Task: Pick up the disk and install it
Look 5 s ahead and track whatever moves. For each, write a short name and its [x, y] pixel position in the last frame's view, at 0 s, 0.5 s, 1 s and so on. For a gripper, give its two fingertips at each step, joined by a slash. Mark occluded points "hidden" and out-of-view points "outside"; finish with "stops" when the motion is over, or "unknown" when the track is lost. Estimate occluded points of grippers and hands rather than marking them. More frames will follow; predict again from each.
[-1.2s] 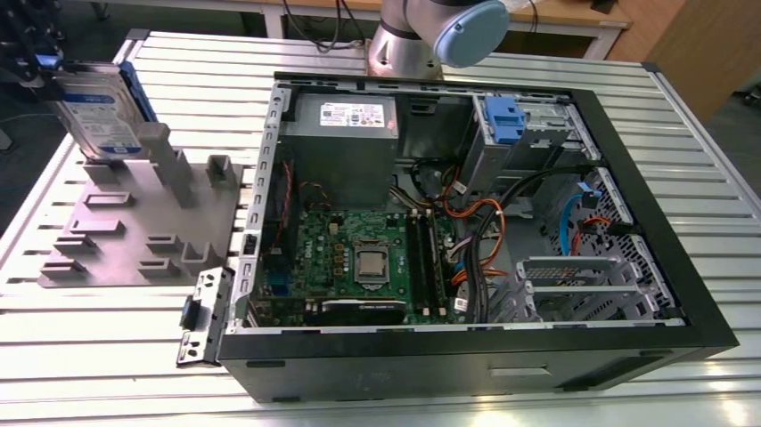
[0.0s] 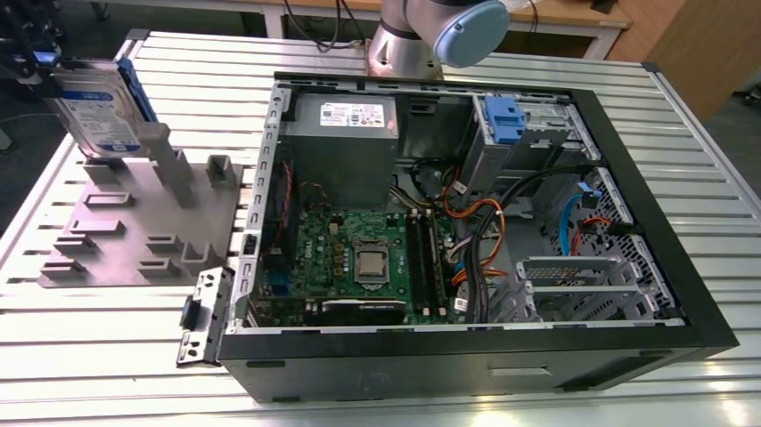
hard disk in blue caddy: [102, 108] [101, 106] [100, 105] [100, 103] [99, 102] [97, 100] [96, 98] [94, 95] stops
gripper: [62, 80]/[52, 94] [62, 79]/[51, 94] [61, 78]/[51, 93] [60, 77]/[50, 91] [59, 74]/[48, 89] [57, 72]/[46, 86] [55, 69]/[44, 83] [53, 65]/[42, 79] stops

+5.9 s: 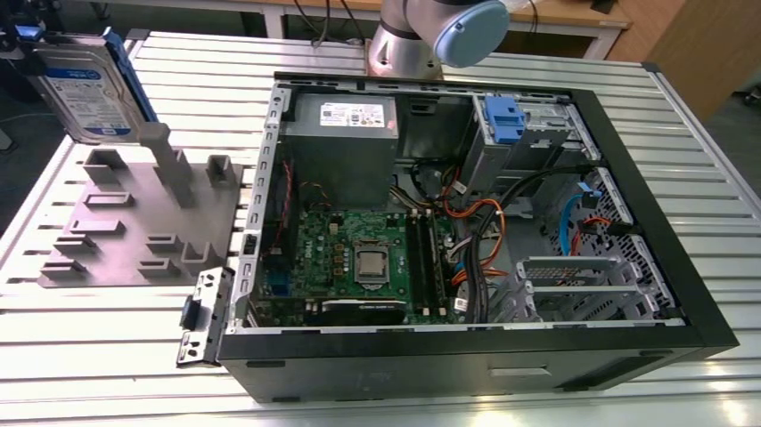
gripper: [48, 57]/[37, 72] [47, 57]/[36, 71] [46, 55]/[35, 69] [45, 53]/[34, 68] [45, 52]/[33, 67] [44, 52]/[33, 66] [43, 50]/[31, 65] [43, 49]/[31, 64] [42, 48]/[30, 63] stops

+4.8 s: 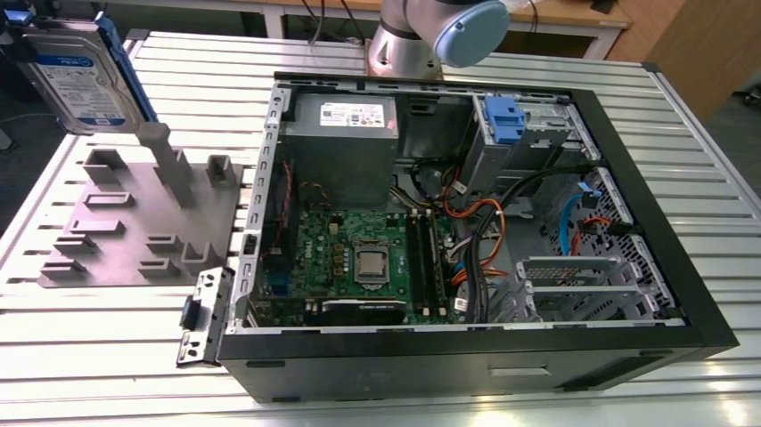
hard disk in blue caddy: [84, 76] [84, 75] [83, 75] [83, 74] [82, 73] [82, 72] [81, 71] [80, 69] [80, 66] [78, 63] [77, 61]
gripper: [39, 44]/[27, 59] [39, 44]/[27, 58] [38, 43]/[26, 57] [38, 42]/[26, 56] [37, 41]/[25, 56] [37, 40]/[25, 55] [36, 39]/[24, 53] [34, 36]/[22, 51] [32, 33]/[20, 48] [30, 30]/[17, 44] [28, 27]/[16, 42]

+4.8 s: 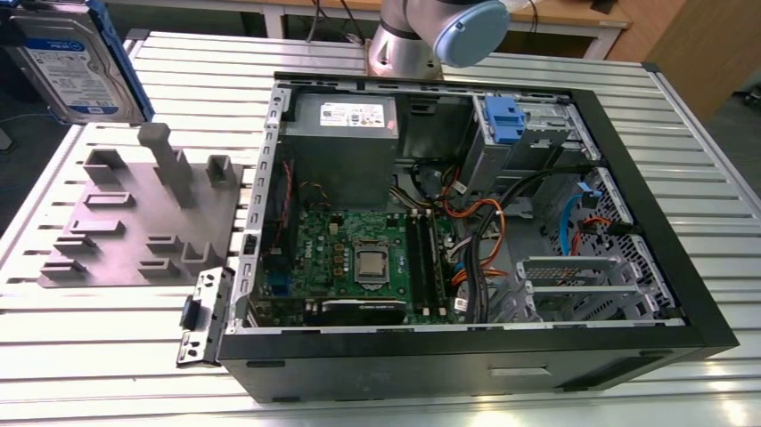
hard disk in blue caddy: [77, 62] [76, 59] [75, 57] [74, 55] [74, 54] [73, 52] [71, 49] [70, 47] stops
gripper: [29, 28]/[16, 42] [28, 26]/[15, 40] [26, 23]/[13, 38] [24, 21]/[11, 35] [23, 19]/[10, 34] [22, 17]/[9, 32] [21, 15]/[7, 30] [19, 13]/[6, 28] stops

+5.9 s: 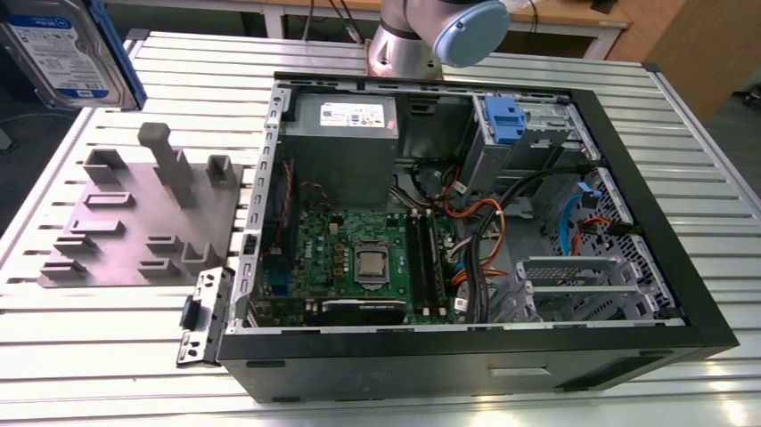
hard disk in blue caddy: [67, 40] [66, 38] [65, 35] [63, 32] [62, 32] [60, 31] [59, 29] [58, 27] [56, 24] [54, 19] [52, 15]
gripper: [14, 5]/[0, 19] [13, 3]/outside outside outside outside outside outside outside outside outside outside

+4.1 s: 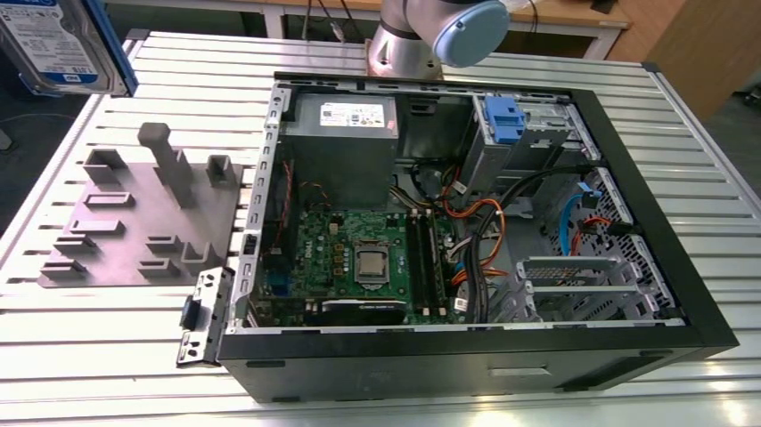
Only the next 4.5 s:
hard disk in blue caddy: [56, 23] [53, 18] [51, 14] [50, 11] [48, 7] [46, 5] stops

